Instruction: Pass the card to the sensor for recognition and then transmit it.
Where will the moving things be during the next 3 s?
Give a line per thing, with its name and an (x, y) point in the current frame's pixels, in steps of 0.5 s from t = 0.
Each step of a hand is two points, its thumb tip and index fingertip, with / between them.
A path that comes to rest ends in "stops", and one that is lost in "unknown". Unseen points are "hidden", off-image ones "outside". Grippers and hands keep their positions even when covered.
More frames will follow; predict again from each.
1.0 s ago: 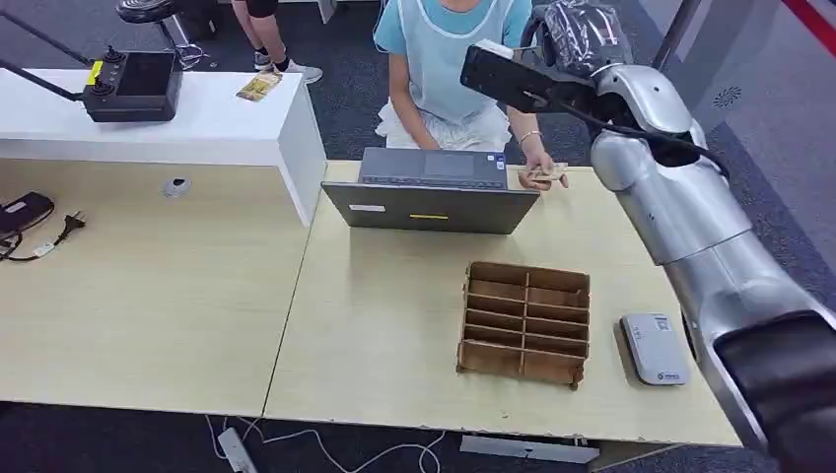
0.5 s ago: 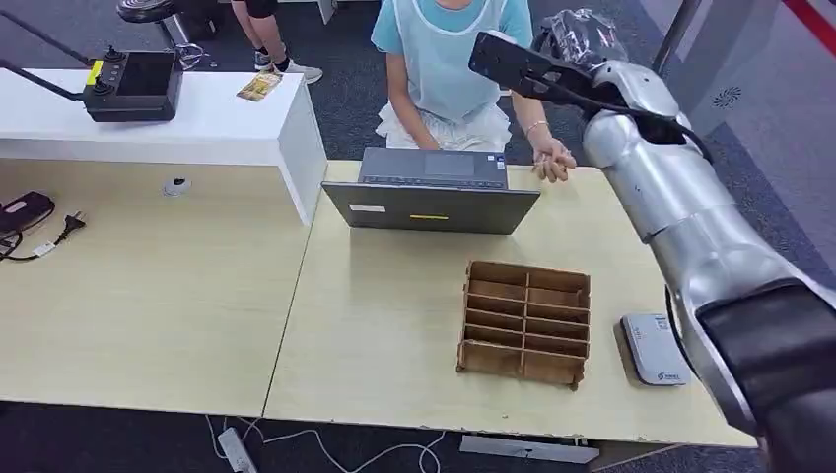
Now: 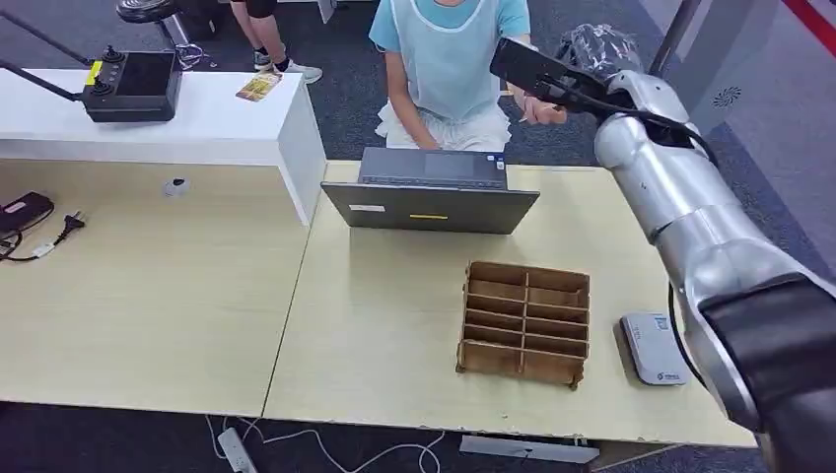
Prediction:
yellow printed card: hidden hidden hidden (550, 84) (557, 105) (560, 146) (554, 158)
small stack of cards: (538, 111) (536, 105) (538, 106) (541, 102) (547, 122) (549, 158) (546, 166)
right robot hand: (543, 81)/(566, 55) (546, 86)/(570, 60) (543, 97)/(583, 18) (543, 65)/(611, 1) (560, 82)/(618, 18) (624, 161)/(645, 100) (614, 263)/(628, 199)
person's hand: (555, 102)/(564, 119) (555, 97)/(566, 114) (555, 98)/(564, 118) (572, 91)/(576, 103) (566, 109)/(577, 121) (565, 151)/(573, 163) (559, 159)/(568, 172)

